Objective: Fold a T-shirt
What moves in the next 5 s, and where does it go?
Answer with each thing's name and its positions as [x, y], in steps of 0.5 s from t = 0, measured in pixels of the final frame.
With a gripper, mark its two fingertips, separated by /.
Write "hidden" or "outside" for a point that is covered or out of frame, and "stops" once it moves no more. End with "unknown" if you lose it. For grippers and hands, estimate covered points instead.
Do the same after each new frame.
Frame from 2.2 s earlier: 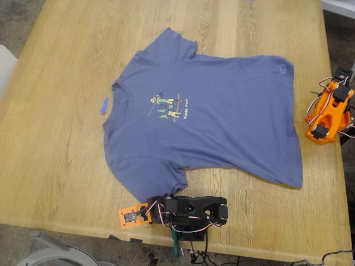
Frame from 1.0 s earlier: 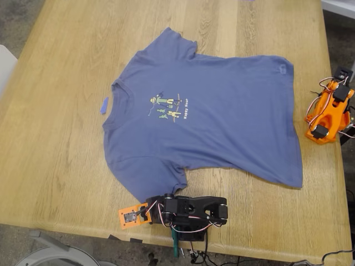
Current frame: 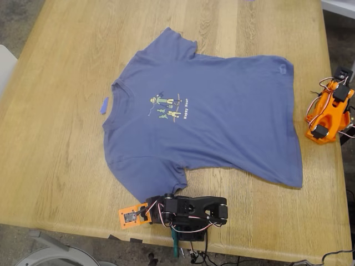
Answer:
left gripper: [143, 209]/[143, 205] [143, 207]/[143, 202] [138, 200]/[139, 196] [123, 187]/[127, 182] [120, 187]/[127, 174] [126, 191]/[139, 172] [127, 183]/[145, 160] [125, 165]/[145, 142] [122, 145]/[143, 122] [112, 146]/[133, 123] [104, 150]/[124, 125]
right gripper: [321, 94]/[326, 93] [321, 94]/[325, 93] [320, 90]/[325, 89] [316, 78]/[320, 75] [303, 71]/[307, 68] [296, 75]/[300, 72] [284, 88]/[290, 79] [265, 102]/[270, 89] [246, 115]/[248, 99] [224, 122]/[226, 106] [210, 125]/[212, 109]

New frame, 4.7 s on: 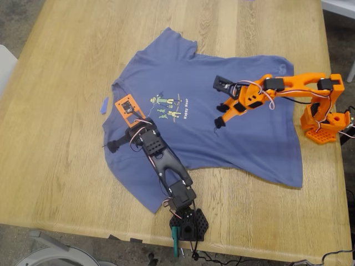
left gripper: [108, 147]/[129, 123] [102, 152]/[121, 127] [98, 152]/[116, 127] [96, 149]/[113, 126] [98, 146]/[113, 125] [101, 142]/[113, 124] [101, 140]/[113, 123] [107, 134]/[114, 125] stops
right gripper: [216, 124]/[217, 108] [206, 125]/[208, 110] [201, 131]/[202, 115] [205, 137]/[206, 122] [216, 137]/[217, 122] [213, 136]/[215, 121] [209, 133]/[211, 119] [207, 130]/[210, 117] [208, 133]/[211, 120] [205, 136]/[208, 124] [203, 140]/[206, 127]

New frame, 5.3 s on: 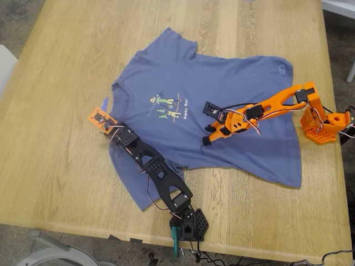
blue T-shirt: [200, 116] [200, 116] [201, 116] [202, 117] [203, 116] [204, 116] [206, 115] [208, 113] [209, 109] [211, 105] [216, 103]
left gripper: [109, 132]/[114, 125] [111, 131]/[116, 124] [116, 129]/[121, 123] [123, 127]/[128, 121] [130, 122]/[136, 117] [138, 118]/[143, 114] [146, 113]/[152, 109] [157, 107]/[163, 104] [168, 102]/[174, 100] [181, 100]/[188, 98] [202, 102]/[209, 101]
right gripper: [204, 142]/[206, 129] [203, 143]/[204, 131] [202, 144]/[203, 133] [203, 142]/[203, 135] [203, 140]/[203, 134] [203, 138]/[203, 133] [202, 133]/[202, 128] [199, 123]/[199, 119] [197, 111]/[197, 107] [197, 98]/[197, 95] [199, 89]/[199, 86]

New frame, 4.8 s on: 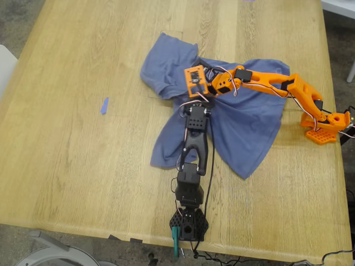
blue T-shirt: [214, 103] [219, 103] [221, 101] [222, 100] stops
left gripper: [192, 100]/[199, 98] [217, 104]/[224, 104] [231, 110]/[237, 111] [242, 117]/[248, 119] [252, 126]/[258, 128] [258, 130]/[263, 133] [258, 131]/[267, 137] [252, 129]/[268, 139] [246, 126]/[270, 141] [244, 124]/[269, 140] [242, 120]/[265, 135]
right gripper: [198, 93]/[198, 89] [201, 84]/[201, 80] [207, 80]/[206, 76] [212, 77]/[210, 73] [215, 74]/[214, 71] [218, 74]/[217, 71] stops

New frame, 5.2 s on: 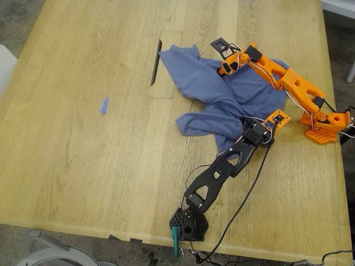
blue T-shirt: [224, 99] [223, 98] [223, 98] [223, 97] [221, 96] [219, 94] [217, 93] [221, 90] [221, 90] [221, 90] [219, 86]
left gripper: [242, 119]/[263, 134] [243, 118]/[259, 130] [244, 117]/[255, 125] [242, 113]/[249, 119] [238, 109]/[244, 113] [233, 106]/[239, 109] [229, 102]/[235, 105] [226, 95]/[232, 99] [221, 93]/[227, 96] [216, 90]/[223, 93] [209, 82]/[217, 86]
right gripper: [219, 74]/[218, 71] [219, 74]/[218, 71] [219, 74]/[218, 71] [220, 74]/[219, 70] [220, 72]/[219, 68] [221, 70]/[220, 66] [221, 68]/[220, 64] [224, 63]/[223, 58] [227, 55]/[226, 50] [230, 47]/[229, 42] [232, 37]/[232, 32]

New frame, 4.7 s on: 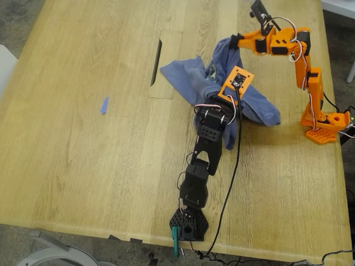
blue T-shirt: [221, 90] [218, 84] [216, 81] [225, 83] [232, 79] [241, 77] [258, 82] [280, 91] [292, 104] [292, 117] [283, 119]
left gripper: [214, 89]/[221, 92] [205, 78]/[214, 81] [197, 69]/[207, 71] [199, 63]/[212, 66] [202, 60]/[219, 64] [205, 69]/[221, 73] [223, 78]/[239, 84] [251, 86]/[265, 96] [272, 98]/[285, 109] [278, 107]/[289, 119] [267, 113]/[277, 124]
right gripper: [231, 44]/[231, 39] [232, 33]/[233, 27] [238, 23]/[240, 16] [250, 18]/[254, 11] [271, 13]/[276, 6] [288, 11]/[293, 4] [306, 14]/[310, 7] [324, 21]/[328, 13] [331, 35]/[334, 28] [323, 49]/[325, 42] [314, 58]/[316, 50]

